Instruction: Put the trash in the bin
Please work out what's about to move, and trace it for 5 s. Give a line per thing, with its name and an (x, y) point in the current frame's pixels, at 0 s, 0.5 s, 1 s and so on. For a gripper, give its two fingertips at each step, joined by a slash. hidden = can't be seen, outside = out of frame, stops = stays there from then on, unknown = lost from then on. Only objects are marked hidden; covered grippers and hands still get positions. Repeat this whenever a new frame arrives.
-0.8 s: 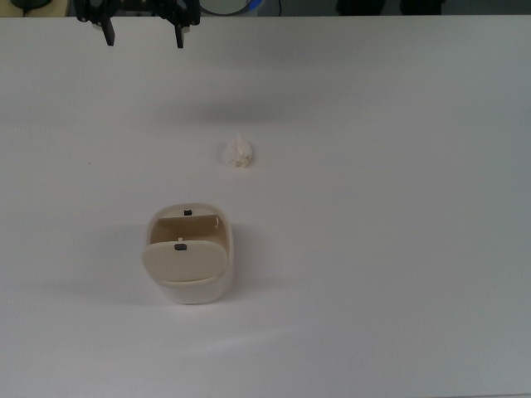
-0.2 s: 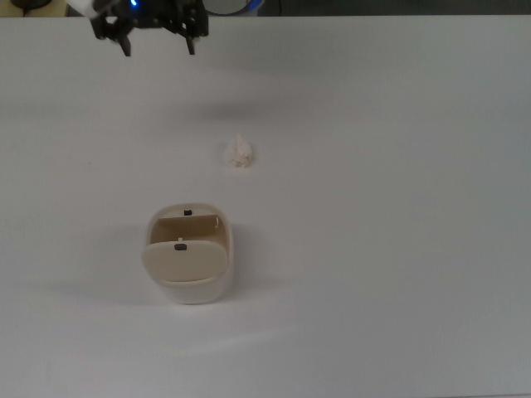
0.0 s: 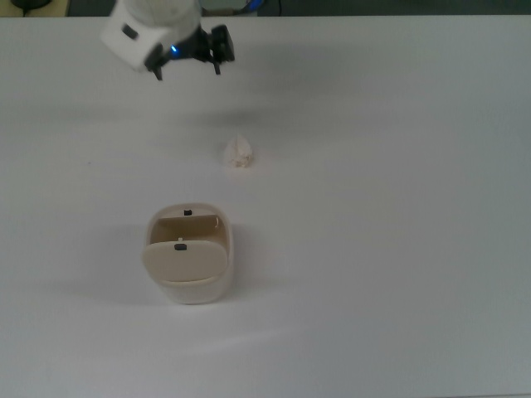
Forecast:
crumpled white paper: (239, 152) (239, 152) (239, 152) (238, 153) (228, 158) (212, 185) hidden hidden hidden hidden hidden
gripper: (164, 75)/(217, 70) (195, 127)/(241, 119) (213, 136)/(257, 126) (219, 150)/(248, 143) (222, 157)/(239, 154) (184, 170)/(206, 168) (193, 228)/(228, 228) (163, 186)/(221, 189) (128, 64)/(191, 75) (128, 27)/(191, 37) (129, 32)/(192, 35)

